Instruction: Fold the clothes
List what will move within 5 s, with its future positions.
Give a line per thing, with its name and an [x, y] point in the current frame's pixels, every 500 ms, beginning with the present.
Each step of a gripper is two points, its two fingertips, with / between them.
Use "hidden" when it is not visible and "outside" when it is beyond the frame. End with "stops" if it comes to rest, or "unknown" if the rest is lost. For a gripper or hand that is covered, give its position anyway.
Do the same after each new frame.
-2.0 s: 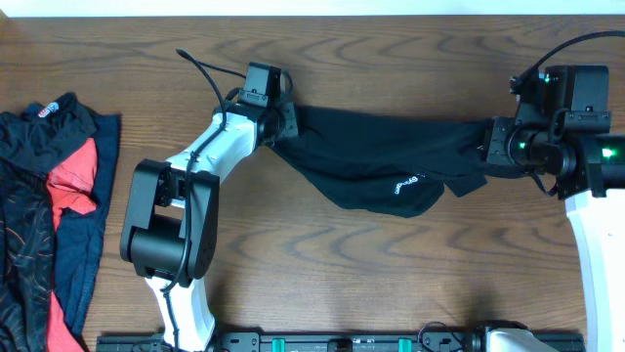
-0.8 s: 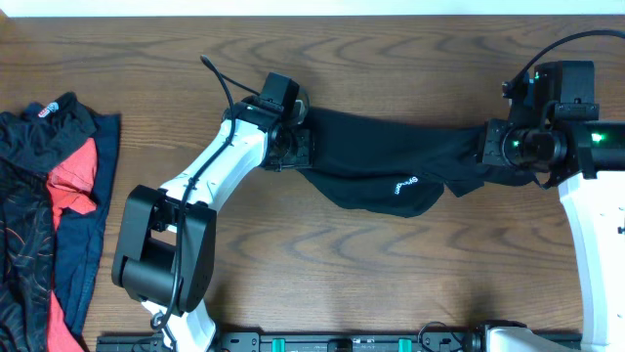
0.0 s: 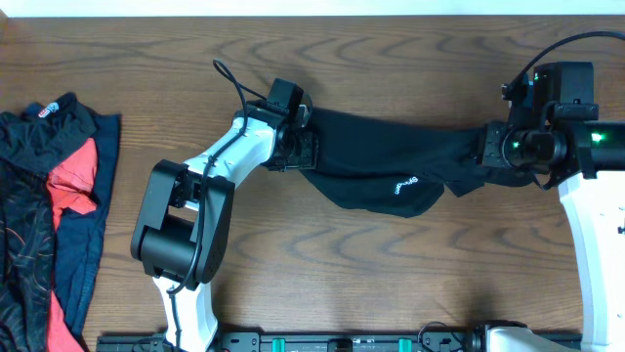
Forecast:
black polo shirt: [389, 158] [389, 158] [389, 158] [389, 159] [389, 159] [388, 159] [388, 158] [387, 158] [392, 146] [407, 114] [407, 115]
robot's left gripper: [292, 157]/[317, 157] [287, 158]/[314, 158] [274, 152]/[302, 150] [289, 143]/[316, 143] [297, 142]/[324, 144] [295, 124]/[321, 126] [309, 121]/[310, 122] [309, 110]/[310, 110] [277, 87]/[279, 88] [250, 90]/[251, 90] [231, 90]/[232, 91]
robot's right gripper: [485, 147]/[485, 147] [485, 147]/[485, 147] [485, 148]/[485, 148] [485, 148]/[485, 148] [484, 155]/[484, 155] [484, 159]/[484, 159] [484, 161]/[484, 161] [484, 159]/[484, 159] [500, 128]/[500, 128] [552, 51]/[552, 51] [584, 65]/[584, 65]

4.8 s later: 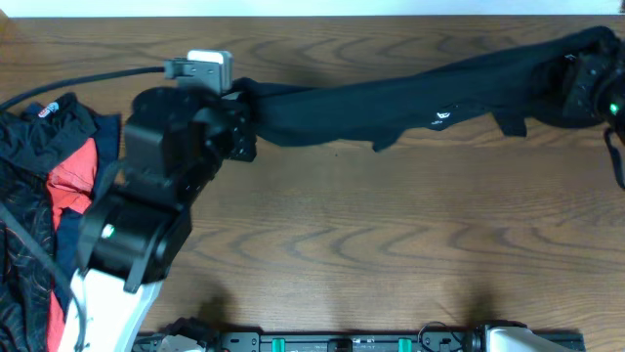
black polo shirt: [415, 95] [395, 145] [380, 97] [366, 24] [383, 119] [369, 135] [356, 154] stops
robot's left gripper: [239, 86]/[240, 86] [227, 91]/[229, 91] [262, 40]/[263, 40] [224, 20]/[227, 20] [263, 130]/[265, 130] [257, 188]/[258, 188] [247, 222]/[263, 220] [280, 236]/[295, 236] [299, 233]/[322, 240] [303, 234]/[326, 245] [300, 222]/[316, 234]
robot's right gripper: [588, 46]/[588, 46] [565, 81]/[565, 81] outside outside [477, 102]/[477, 102] [468, 112]/[468, 112] stops

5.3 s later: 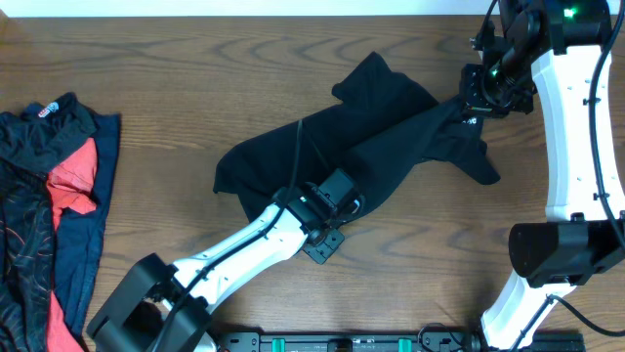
black polo shirt: [353, 154] [353, 154] [353, 154] [353, 154] [361, 141] [362, 115] [337, 65] [362, 91] [354, 134] [351, 141] [350, 143]
robot's left gripper: [312, 227]/[327, 242] [305, 240]/[320, 254] [311, 237]/[322, 248] [315, 236]/[316, 237] [331, 148]/[332, 149] [207, 102]/[208, 102] [155, 71]/[156, 71] [147, 66]/[149, 66] [183, 99]/[184, 99] [203, 117]/[205, 117] [205, 116]/[206, 116]
robot's right gripper: [466, 114]/[466, 114] [466, 114]/[466, 114] [466, 114]/[466, 114] [466, 114]/[466, 114] [465, 110]/[465, 110] [481, 67]/[481, 67] outside [527, 50]/[527, 50] [467, 123]/[467, 123] [452, 152]/[456, 153] [444, 144]/[465, 149]

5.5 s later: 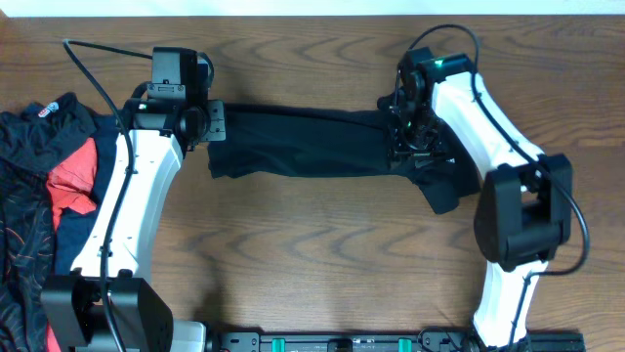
robot's right gripper: [391, 166]/[416, 166] [406, 161]/[438, 163] [404, 166]/[431, 165] [396, 169]/[429, 170] [439, 169]/[480, 169] [420, 178]/[455, 176] [435, 182]/[435, 182] [410, 180]/[450, 177] [420, 176]/[432, 175] [415, 175]/[434, 173] [424, 181]/[424, 181]

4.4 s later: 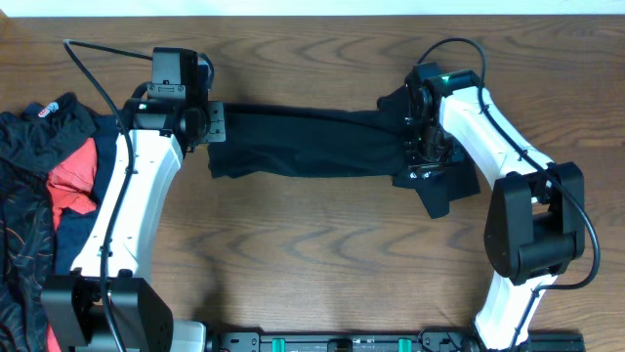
black polo shirt: [350, 145] [350, 145] [350, 145] [353, 107] [355, 98] [353, 131] [349, 145] [342, 127] [342, 36] [352, 66] [354, 83]
robot's left gripper: [205, 118]/[206, 118] [205, 117]/[206, 118] [208, 115]/[209, 115] [209, 75]/[211, 75] [134, 22]/[136, 22] [120, 49]/[122, 49] [176, 92]/[178, 92] [199, 22]/[200, 22] outside [206, 12]/[208, 12] [213, 45]/[215, 45]
robot's right gripper: [417, 175]/[433, 173] [423, 182]/[425, 182] [428, 158]/[428, 158] [471, 91]/[471, 91] [567, 5]/[567, 5] [590, 18]/[590, 18] [517, 85]/[517, 85] [485, 5]/[485, 5] outside [519, 8]/[519, 8] [484, 63]/[484, 63]

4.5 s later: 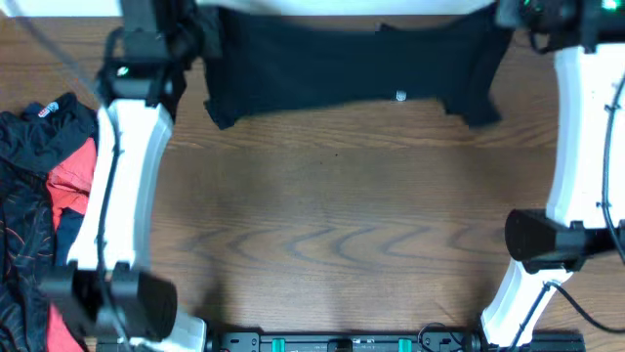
black polo shirt: [352, 66] [354, 83] [356, 99] [342, 115] [335, 132] stops
robot's left gripper: [206, 12]/[208, 12] [213, 45]/[215, 45] [205, 105]/[206, 105] [218, 169]/[219, 169] [225, 233]/[226, 233] [228, 215]/[229, 215] [246, 253]/[247, 252] [242, 243]/[244, 242] [199, 218]/[200, 218] [189, 219]/[189, 218] [185, 215]/[186, 214]
robot's right gripper: [519, 8]/[519, 8] [484, 63]/[484, 63] [477, 90]/[477, 90] [454, 139]/[454, 139] [458, 152]/[458, 152] [451, 207]/[451, 207] [455, 217]/[455, 217] [471, 186]/[471, 186] [486, 178]/[486, 178] [489, 172]/[489, 172] [468, 165]/[468, 165]

